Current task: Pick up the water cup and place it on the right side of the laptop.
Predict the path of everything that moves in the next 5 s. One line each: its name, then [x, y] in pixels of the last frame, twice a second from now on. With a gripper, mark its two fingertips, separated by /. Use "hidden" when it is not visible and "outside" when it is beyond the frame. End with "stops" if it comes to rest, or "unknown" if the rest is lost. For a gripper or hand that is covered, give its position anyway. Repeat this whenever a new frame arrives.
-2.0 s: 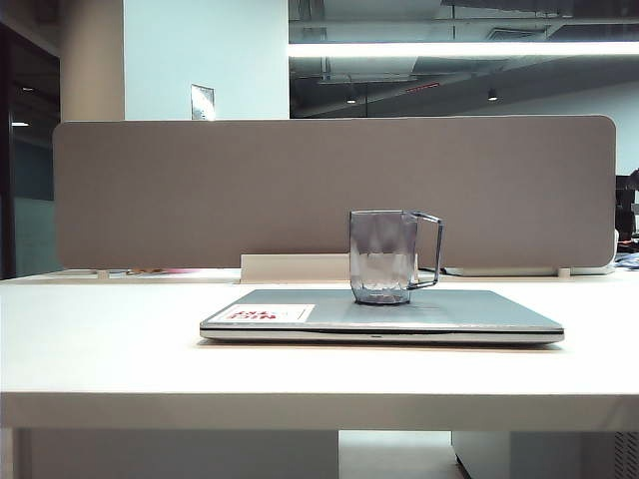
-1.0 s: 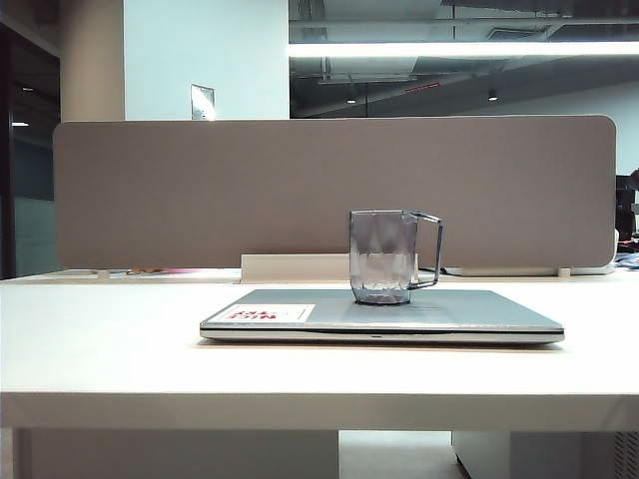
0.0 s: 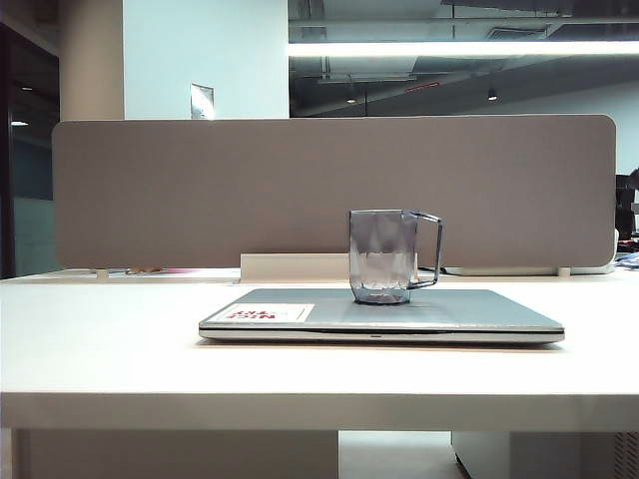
clear glass cup with handle: [387, 256] [387, 256] [387, 256] [387, 256] [387, 256] [387, 256] [387, 256] [389, 256] [396, 253] [398, 217] [479, 197]
robot's right gripper: outside outside [568, 123]/[569, 123] [456, 209]/[473, 214] [429, 240]/[461, 248] [425, 227]/[458, 234] [421, 251]/[447, 256] [428, 249]/[454, 253] [437, 259]/[439, 259] [438, 220]/[440, 220] [535, 183]/[537, 183]

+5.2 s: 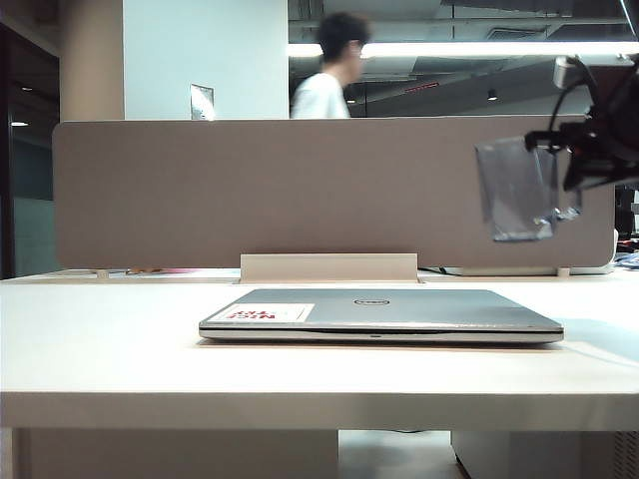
clear glass cup with handle: [522, 189] [563, 235] [570, 259] [578, 274] [595, 279] stops
robot's right gripper: [571, 187]/[573, 187] [628, 233]/[631, 233] [624, 268]/[626, 268] outside outside outside outside outside outside outside outside

